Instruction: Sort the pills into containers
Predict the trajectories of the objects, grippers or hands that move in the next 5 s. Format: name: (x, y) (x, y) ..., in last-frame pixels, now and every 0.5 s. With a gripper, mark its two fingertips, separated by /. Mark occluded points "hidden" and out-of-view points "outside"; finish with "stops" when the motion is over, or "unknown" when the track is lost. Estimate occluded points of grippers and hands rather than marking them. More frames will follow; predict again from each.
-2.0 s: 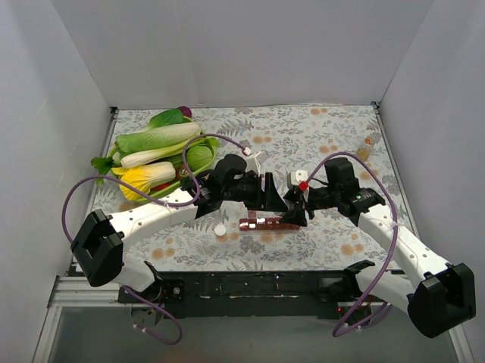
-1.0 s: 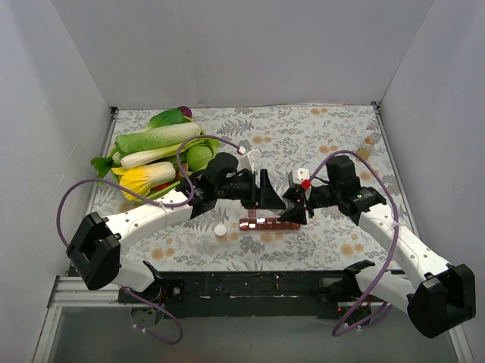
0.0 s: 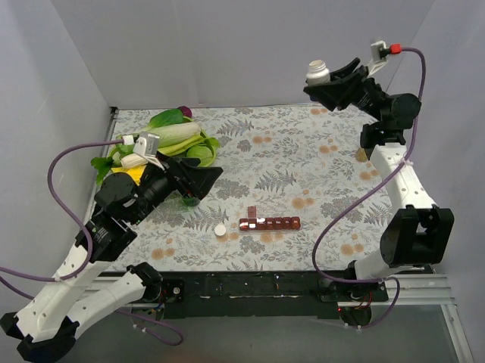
white pill bottle: (318, 76) (305, 112) (301, 162) (289, 200) (276, 214) (269, 220) (268, 221) (265, 221) (264, 220) hidden hidden
robot's left gripper: (201, 159)/(223, 167) (204, 168)/(227, 175) (202, 177)/(225, 189) (202, 183)/(225, 196) (199, 185)/(223, 199) (194, 189)/(218, 202) (187, 188)/(213, 201) stops
robot's right gripper: (304, 88)/(305, 80) (304, 116)/(299, 98) (290, 184)/(285, 169) (275, 187)/(274, 172) (270, 222)/(268, 206) (269, 232)/(267, 217) stops

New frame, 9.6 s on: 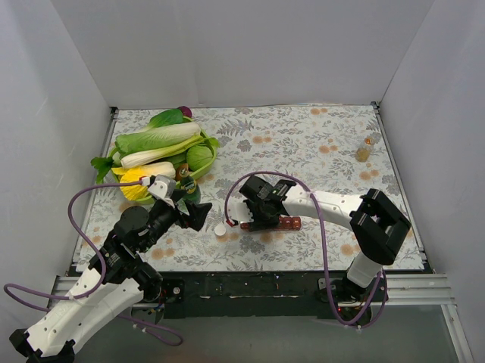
white pill bottle: hidden hidden hidden hidden hidden hidden hidden hidden (288, 126) (317, 92) (305, 137)
robot's left gripper: (186, 190)/(211, 202) (186, 190)/(211, 202) (186, 190)/(211, 202) (186, 190)/(211, 202) (186, 190)/(211, 202) (186, 190)/(211, 202) (186, 190)/(211, 202) (186, 189)/(211, 201) (184, 177)/(210, 187) (185, 174)/(210, 182) (192, 177)/(216, 187)
robot's right gripper: (269, 224)/(266, 210) (268, 223)/(265, 209) (268, 224)/(264, 210) (269, 225)/(265, 211) (268, 225)/(264, 211) (269, 225)/(264, 211) (268, 225)/(264, 211) (268, 221)/(265, 207) (272, 127)/(279, 109) (304, 98)/(304, 82) (291, 169)/(288, 152)

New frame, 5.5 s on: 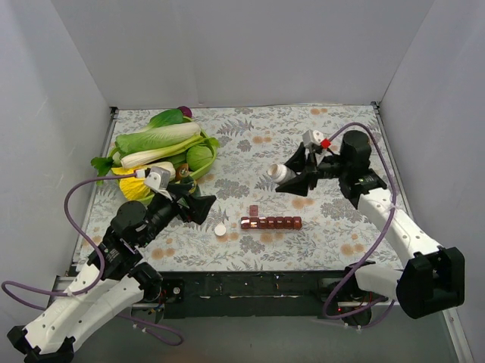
white pill bottle: (281, 174) (270, 206) (267, 220) (265, 222) hidden hidden hidden hidden (272, 179) (281, 178) (284, 180)
robot's left gripper: (191, 184)/(215, 195) (191, 187)/(214, 197) (190, 190)/(214, 200) (188, 190)/(212, 200) (188, 191)/(212, 201) (188, 191)/(212, 202) (188, 192)/(211, 202) (198, 201)/(220, 210) (211, 223)/(233, 222) (210, 236)/(233, 233) (211, 231)/(228, 230)
robot's right gripper: (275, 188)/(273, 173) (269, 222)/(267, 207) (270, 231)/(267, 216) (270, 230)/(268, 216) (270, 228)/(268, 214) (270, 226)/(267, 211) (270, 227)/(268, 212) (269, 214)/(269, 199) (263, 187)/(261, 171) (275, 194)/(271, 178) (278, 194)/(274, 177)

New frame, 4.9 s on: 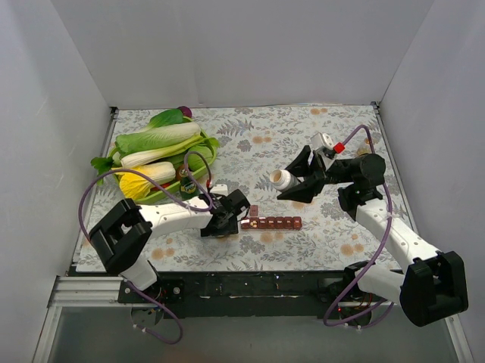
white pill bottle: (284, 180) (285, 180) (285, 184) (282, 183) (280, 179) (278, 179) (276, 180) (273, 183) stops
robot's left gripper: (210, 232)/(228, 231) (215, 230)/(226, 229) (237, 213)/(247, 212) (251, 178)/(258, 174) (260, 176)/(265, 170) (260, 178)/(266, 172) stops
robot's right gripper: (277, 195)/(273, 178) (278, 194)/(274, 177) (278, 197)/(274, 181) (276, 196)/(274, 181) (273, 190)/(273, 176) (270, 191)/(271, 177) (267, 193)/(268, 178) stops

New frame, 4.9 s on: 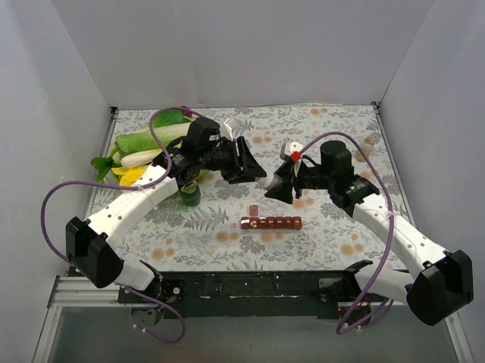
robot's left gripper: (258, 179)/(266, 174) (259, 182)/(266, 180) (259, 185)/(265, 186) (248, 183)/(265, 185) (242, 176)/(255, 175) (246, 178)/(256, 164) (249, 178)/(260, 162) (255, 186)/(266, 175) (260, 184)/(266, 178) (259, 188)/(265, 188) (258, 176)/(269, 190)
robot's right gripper: (264, 193)/(267, 178) (264, 198)/(265, 185) (264, 202)/(264, 191) (263, 200)/(262, 188) (265, 203)/(264, 189) (267, 201)/(267, 185) (266, 196)/(267, 180) (267, 196)/(268, 179) (267, 196)/(268, 179) (264, 206)/(265, 191) (260, 207)/(257, 195)

